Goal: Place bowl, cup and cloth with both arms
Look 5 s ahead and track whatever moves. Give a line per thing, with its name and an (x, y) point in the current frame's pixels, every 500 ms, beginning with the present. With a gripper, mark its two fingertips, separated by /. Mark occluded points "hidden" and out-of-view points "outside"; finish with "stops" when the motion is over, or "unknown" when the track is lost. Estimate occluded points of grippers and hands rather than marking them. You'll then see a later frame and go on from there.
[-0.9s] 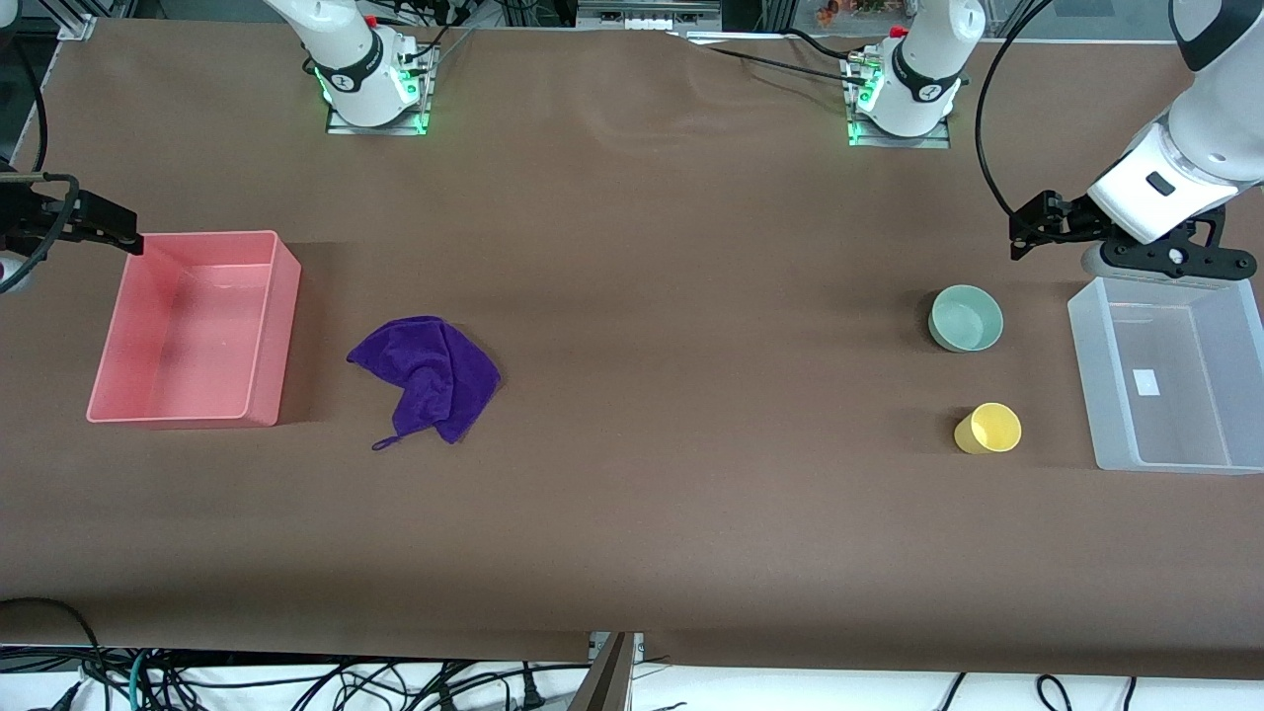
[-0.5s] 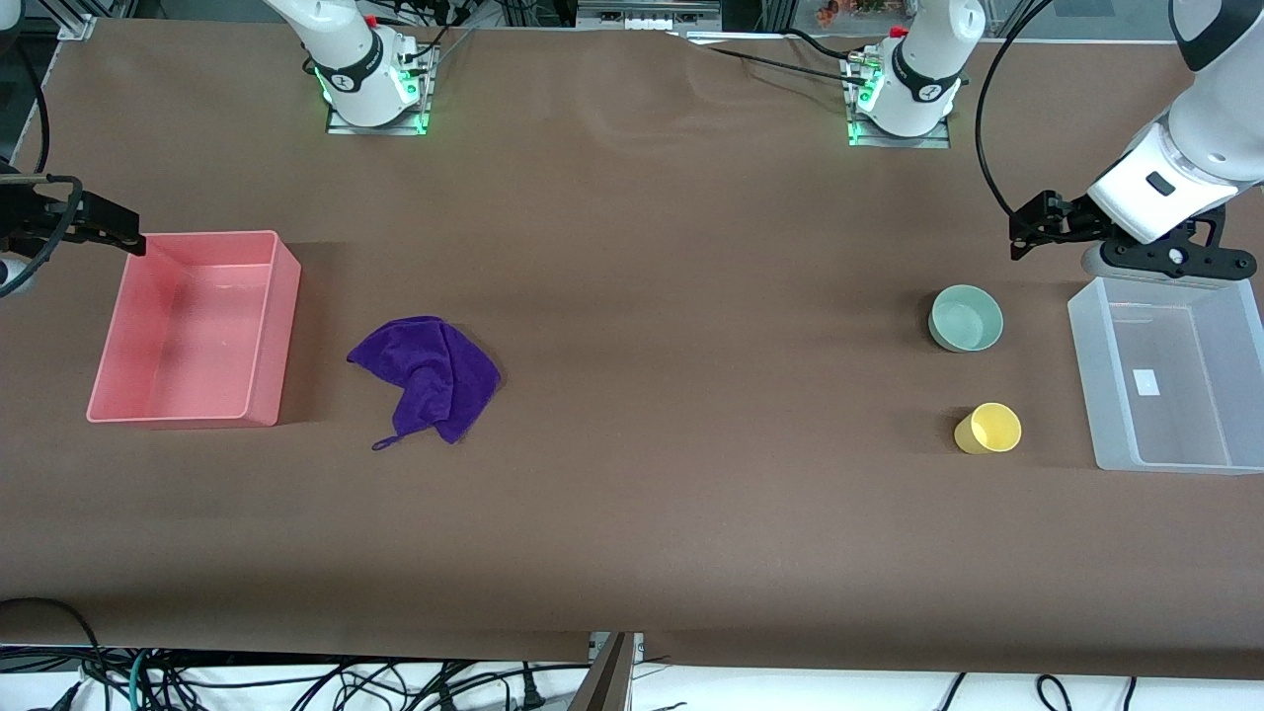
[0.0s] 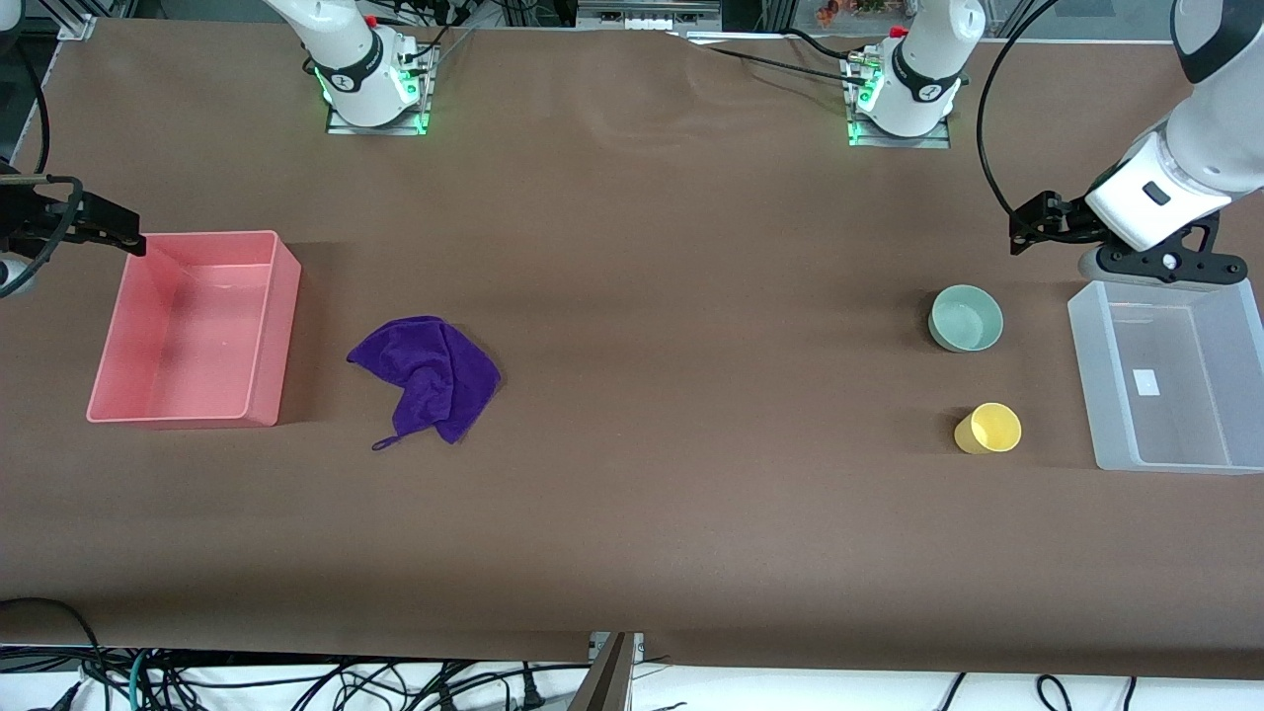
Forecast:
green bowl: (966, 318) (966, 318) (966, 318) (970, 316) (981, 311) (993, 306) (1077, 296) (1162, 309) (1161, 339) (1151, 351) (1151, 352)
purple cloth: (427, 377) (427, 377) (427, 377) (427, 377) (427, 377) (427, 377) (427, 377) (427, 377) (427, 377) (390, 366) (276, 331)
robot's left gripper: (1017, 247)/(1093, 255) (1027, 261)/(1097, 270) (999, 304)/(1057, 319) (967, 329)/(1016, 346) (980, 340)/(996, 346) (1009, 332)/(1011, 333) (1112, 311)/(1114, 312) (1208, 323)/(1211, 324) (1187, 360)/(1189, 361) (1185, 365)/(1213, 382) (1133, 375)/(1190, 402)
robot's right gripper: (50, 252)/(138, 247) (49, 252)/(137, 247) (49, 252)/(137, 247) (96, 271)/(177, 262) (266, 350)/(330, 333) (356, 389)/(410, 369) (393, 378)/(441, 359) (416, 366)/(432, 360) (424, 363)/(425, 363) (388, 356)/(389, 355) (226, 280)/(227, 280)

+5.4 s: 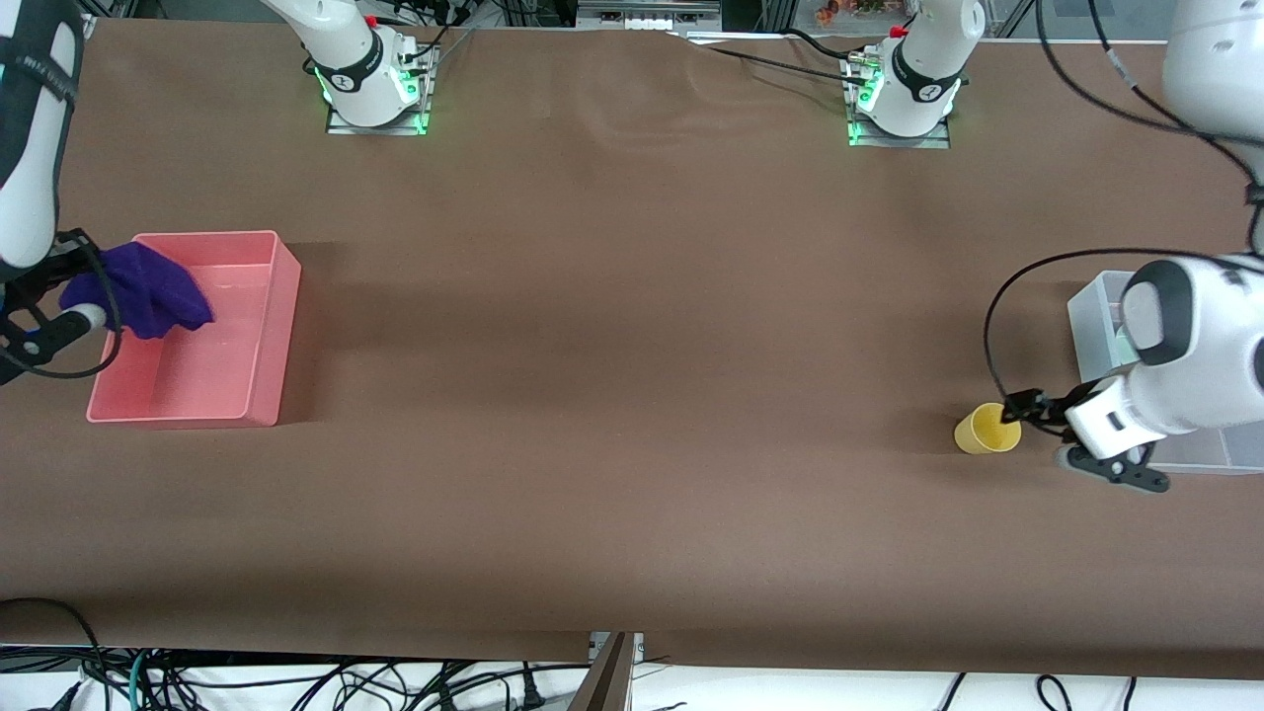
yellow cup: (987, 429) (987, 429) (986, 427) (1040, 399) (1098, 370) (1155, 341) stops
purple cloth: (140, 290) (175, 308) (219, 338) stops
robot's left gripper: (1005, 417)/(1061, 434) (989, 426)/(1032, 438) (1004, 432)/(1009, 433) (1087, 379)/(1089, 380) (1208, 333)/(1210, 334) (1190, 345)/(1191, 346) (1184, 340)/(1210, 353) (1154, 315)/(1221, 345) (1074, 287)/(1148, 312) (1056, 284)/(1136, 295) (1054, 268)/(1132, 277)
robot's right gripper: (95, 261)/(96, 261) (134, 285)/(135, 284) (108, 308)/(142, 288) (49, 263)/(134, 243) (17, 237)/(107, 219) (35, 227)/(122, 216) (43, 229)/(129, 218) stops

